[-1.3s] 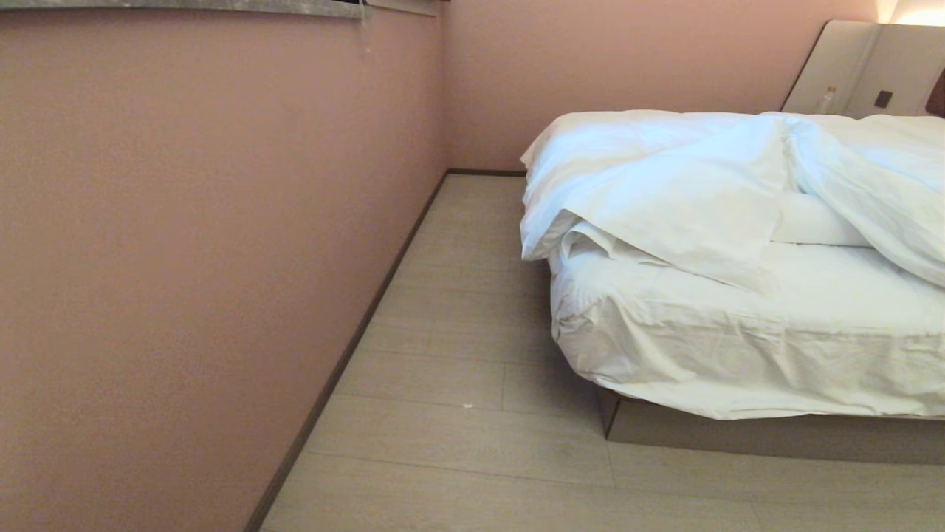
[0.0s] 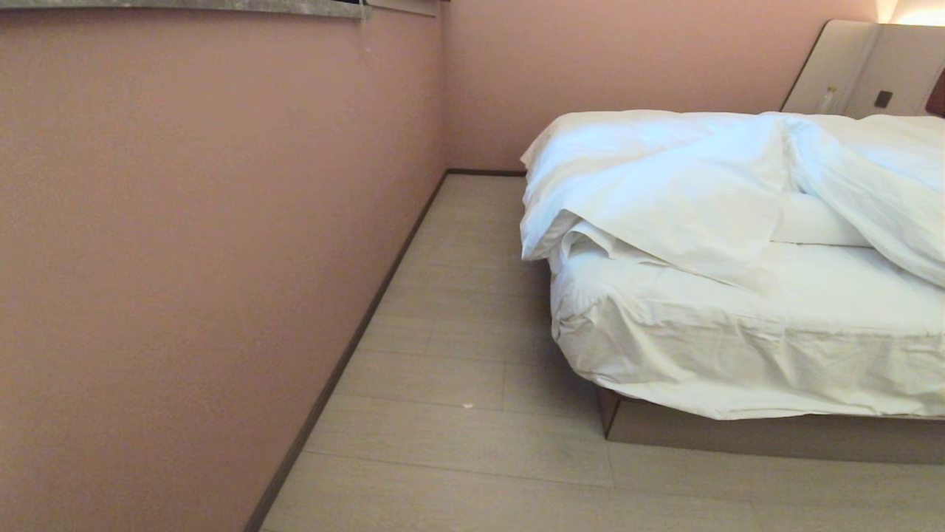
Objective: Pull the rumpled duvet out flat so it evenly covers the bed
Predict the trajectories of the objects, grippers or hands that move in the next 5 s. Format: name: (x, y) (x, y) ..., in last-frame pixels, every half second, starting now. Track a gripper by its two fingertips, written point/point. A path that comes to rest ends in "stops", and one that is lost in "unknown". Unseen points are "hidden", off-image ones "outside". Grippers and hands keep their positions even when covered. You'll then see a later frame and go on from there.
white duvet: (734, 186) (734, 196) (740, 217) (747, 241) (753, 262) (753, 262) (753, 262) (754, 266) (758, 279) (758, 278) (754, 262)

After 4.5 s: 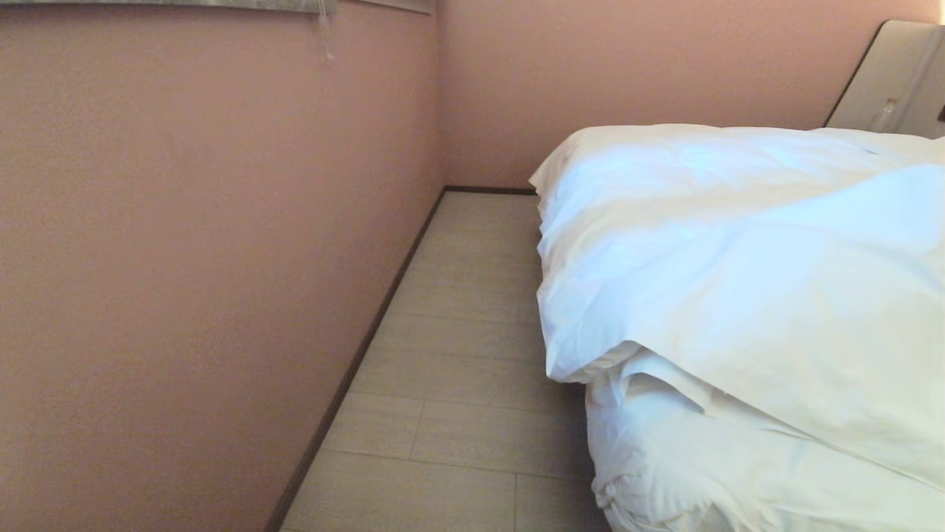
white duvet: (758, 278) (753, 261) (753, 260) (737, 252) (712, 245) (692, 247) (679, 257) (670, 267) (661, 276) (653, 285) (653, 286)

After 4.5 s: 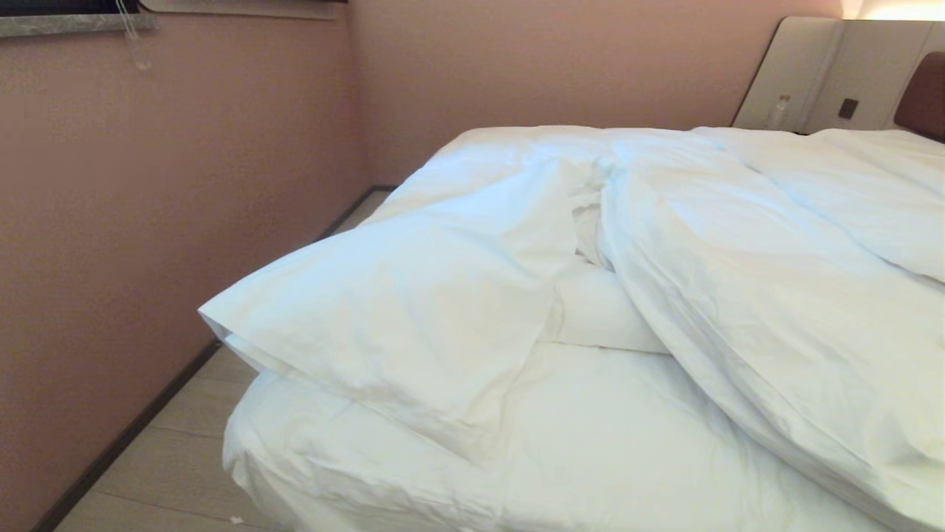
robot's left gripper: outside outside outside outside (102, 459)/(105, 460) (242, 341)/(244, 342) (318, 361)/(319, 363) (341, 403)/(342, 406) (364, 454)/(364, 456) (376, 467)/(376, 470) (411, 448)/(411, 451)

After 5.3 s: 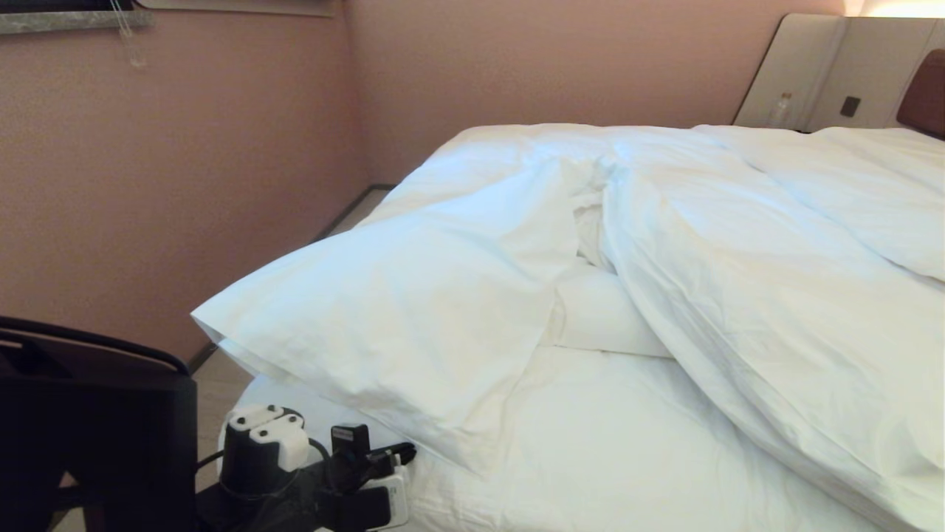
robot's left gripper: (414, 448)/(415, 451) (405, 433)/(410, 469) (414, 394)/(426, 453) (413, 375)/(429, 441) (384, 402)/(400, 486) (401, 385)/(418, 465) (418, 378)/(435, 453) (413, 370)/(432, 446) (408, 368)/(429, 444) (419, 378)/(438, 456) (424, 367)/(447, 442)

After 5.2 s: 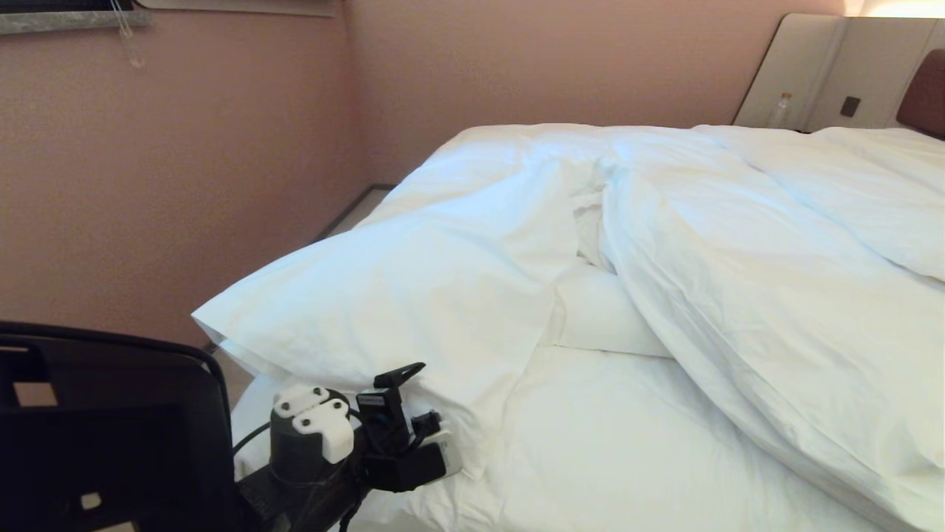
robot's left gripper: (424, 363)/(447, 437) (426, 355)/(452, 426) (413, 335)/(443, 403) (419, 340)/(447, 406) (419, 340)/(447, 404) (416, 343)/(444, 409) (415, 347)/(439, 403) (421, 364)/(422, 367) (415, 355)/(417, 358) (359, 301)/(361, 304) (281, 292)/(285, 295)

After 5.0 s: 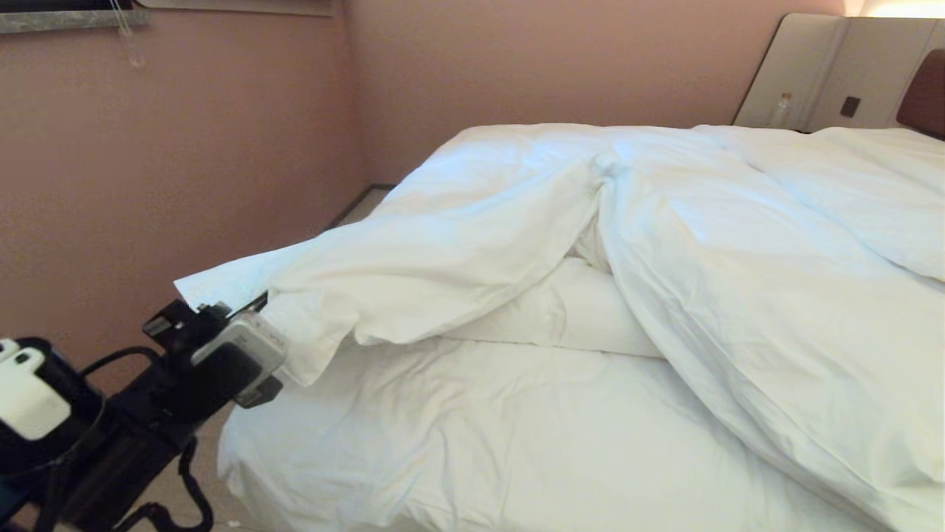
white duvet: (642, 276) (622, 290) (584, 317) (570, 326) (564, 329) (559, 334) (560, 338) (562, 339) (559, 338) (565, 340) (574, 343)
robot's left gripper: (281, 292)/(285, 295) (198, 327)/(203, 331) (68, 440)/(75, 446) outside outside outside outside outside outside outside outside

